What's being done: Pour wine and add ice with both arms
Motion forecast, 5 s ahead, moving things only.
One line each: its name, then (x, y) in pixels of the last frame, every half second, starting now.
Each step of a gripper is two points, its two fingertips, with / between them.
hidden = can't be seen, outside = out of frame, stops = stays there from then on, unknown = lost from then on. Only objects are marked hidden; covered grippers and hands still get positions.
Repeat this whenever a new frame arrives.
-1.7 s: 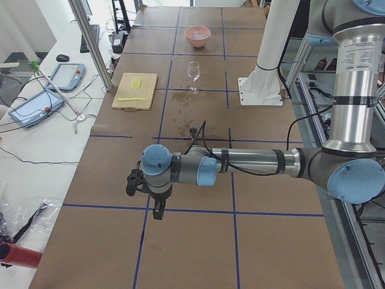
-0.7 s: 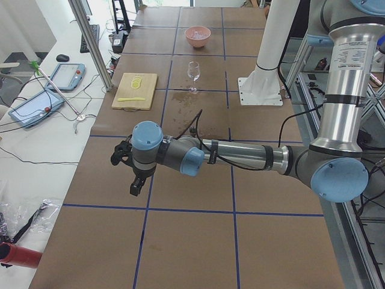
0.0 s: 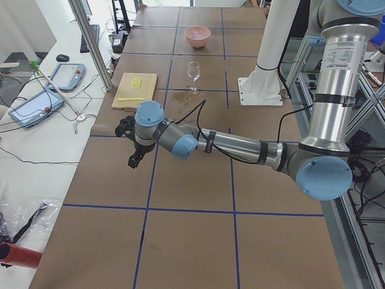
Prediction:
robot's left gripper: (136, 165)/(149, 149) (147, 140)/(156, 125) (173, 132)/(177, 116) (190, 133)/(192, 117) (199, 128)/(200, 113) (207, 128)/(206, 114) (208, 131)/(206, 117) (208, 138)/(206, 125) (203, 142)/(202, 129) (200, 143)/(199, 130) (198, 142)/(197, 131)
robot's right gripper: (190, 0)/outside (190, 0)/outside outside outside outside outside outside outside (187, 1)/outside (187, 5)/(188, 1) (187, 7)/(189, 4)

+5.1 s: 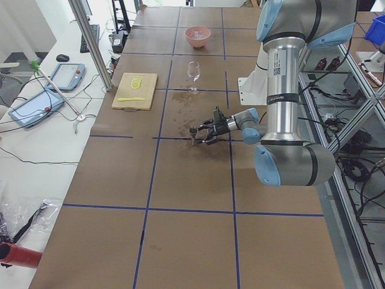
steel jigger: (193, 135) (193, 135) (193, 135) (193, 135) (193, 135) (192, 135) (191, 133) (187, 125) (182, 111) (178, 94) (178, 79)
robot's left gripper: (198, 142)/(197, 131) (195, 143)/(194, 132) (192, 142)/(191, 132) (189, 142)/(188, 134) (189, 141)/(188, 135) (189, 141)/(188, 136) (187, 138)/(186, 135) (183, 131)/(182, 128) (176, 116)/(176, 113) (172, 98)/(173, 95) (172, 82)/(173, 80)

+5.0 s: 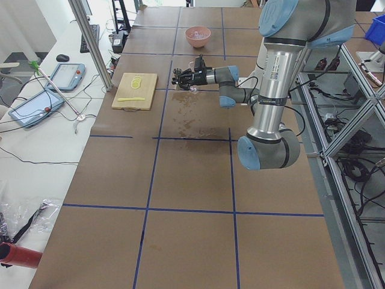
steel jigger: (177, 79) (179, 73) (181, 69) (185, 69) (190, 69) (192, 68) (192, 67) (191, 66) (189, 65) (188, 63) (187, 63)
robot's left gripper: (172, 83)/(173, 80) (174, 75)/(175, 73) (174, 72)/(175, 71) (178, 69)/(179, 67) (183, 69)/(185, 68) (187, 71)/(189, 71) (187, 70)/(189, 70) (186, 69)/(187, 70) (183, 68)/(184, 69) (182, 66)/(183, 68) (181, 64)/(182, 66)

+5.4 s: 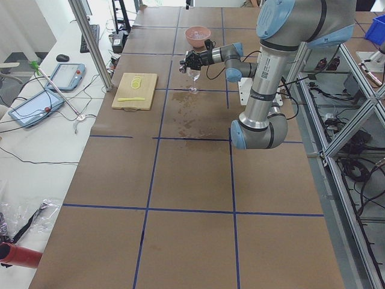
steel jigger: (186, 63) (186, 63) (187, 63) (187, 62) (187, 62) (187, 63) (187, 64) (188, 71) (189, 78) (190, 86) (190, 91)
robot's left gripper: (180, 64)/(181, 67) (181, 64)/(182, 67) (182, 65)/(183, 68) (182, 63)/(183, 66) (181, 62)/(183, 64) (181, 61)/(182, 63) (181, 66)/(183, 67) (183, 74)/(185, 74) (184, 82)/(186, 81) (184, 89)/(185, 88) (184, 94)/(185, 92)
robot's right gripper: (187, 12)/(189, 8) (187, 12)/(189, 8) (187, 12)/(189, 8) (187, 12)/(189, 8) (187, 11)/(189, 8) (187, 11)/(188, 8) (187, 11)/(188, 8) (187, 14)/(189, 10) (191, 22)/(191, 17) (194, 29)/(194, 23) (196, 33)/(195, 28)

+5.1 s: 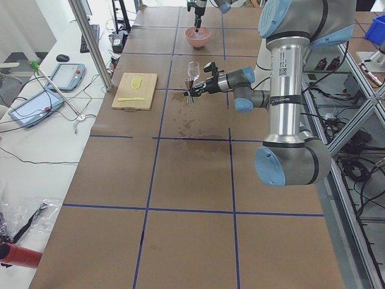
steel jigger: (189, 92) (189, 93) (189, 94) (189, 95) (189, 96) (189, 96) (189, 97) (189, 100) (188, 108) (188, 117) (190, 123)
robot's left gripper: (184, 95)/(185, 93) (184, 97)/(185, 95) (184, 97)/(185, 96) (184, 98)/(185, 96) (184, 99)/(185, 97) (184, 99)/(185, 97) (184, 99)/(185, 97) (183, 102)/(184, 101) (183, 112)/(184, 110) (185, 126)/(185, 124) (186, 133)/(186, 130)
robot's right gripper: (197, 34)/(195, 29) (197, 37)/(196, 31) (197, 38)/(196, 33) (197, 38)/(196, 33) (197, 37)/(197, 35) (197, 37)/(197, 35) (197, 36)/(197, 35) (198, 32)/(198, 31) (197, 27)/(196, 26) stops

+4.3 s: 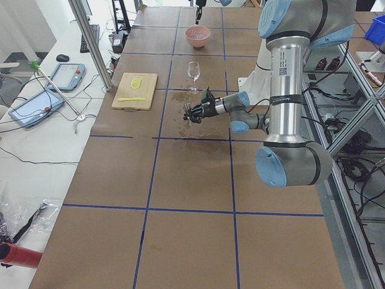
steel jigger: (188, 114) (189, 120) (191, 127) (192, 130) (193, 132) stops
robot's left gripper: (184, 120)/(184, 117) (185, 131)/(186, 129) (187, 133)/(187, 131) (188, 135)/(188, 132) (190, 136)/(190, 133) (191, 138)/(192, 133) (191, 139)/(192, 133) (194, 139)/(196, 127) (198, 141)/(201, 129) (205, 141)/(208, 129) (212, 141)/(215, 129)

